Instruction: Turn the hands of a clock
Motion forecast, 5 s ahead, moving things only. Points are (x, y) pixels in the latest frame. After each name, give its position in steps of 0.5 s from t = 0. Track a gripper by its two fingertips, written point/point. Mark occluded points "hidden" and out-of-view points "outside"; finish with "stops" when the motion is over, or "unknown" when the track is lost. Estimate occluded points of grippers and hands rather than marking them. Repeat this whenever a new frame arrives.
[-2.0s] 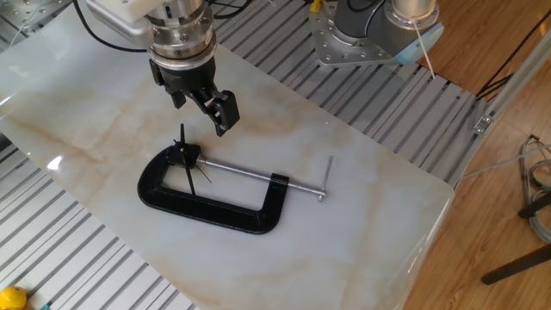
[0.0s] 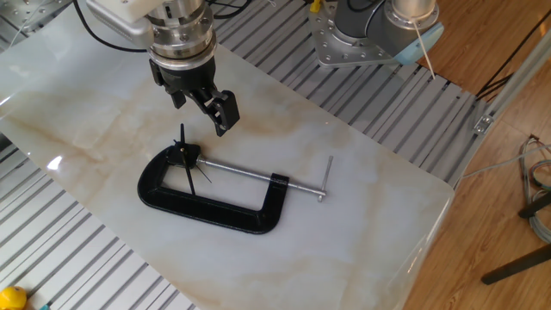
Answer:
gripper: (220, 129)/(183, 103) (220, 129)/(183, 103) (220, 129)/(183, 103) (199, 120)/(199, 120) (182, 116)/(181, 115) (183, 112)/(182, 112) (191, 115)/(190, 115) (195, 118)/(194, 117) (196, 114)/(196, 114) stops

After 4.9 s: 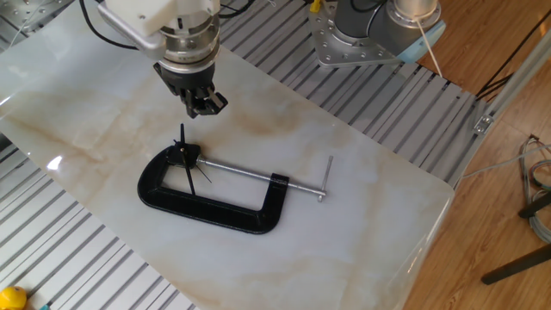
gripper: (194, 111)/(194, 111) (207, 125)/(206, 124) (212, 156)/(190, 143) (199, 168)/(180, 157) (188, 181)/(168, 171) (187, 186)/(167, 176) (193, 189)/(172, 179) (198, 192)/(178, 182) (193, 191)/(173, 182) (181, 187)/(162, 179) (181, 187)/(162, 178)

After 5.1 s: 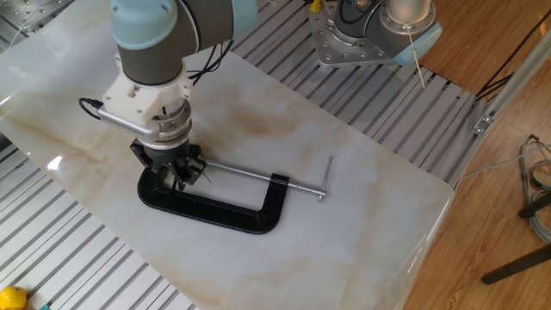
black clock hands: (181, 159) (178, 158) (176, 156) (174, 154) (172, 152) (172, 152) (173, 151) (174, 149) (176, 147) stops
gripper: (182, 187)/(163, 179) (172, 189)/(155, 181) (152, 175)/(133, 167) (148, 168)/(130, 161) (145, 167)/(128, 160) (142, 171)/(125, 164) (139, 168)/(126, 163) (151, 156)/(135, 150) (146, 151)/(129, 146) (138, 155)/(121, 150) (121, 152)/(120, 152)

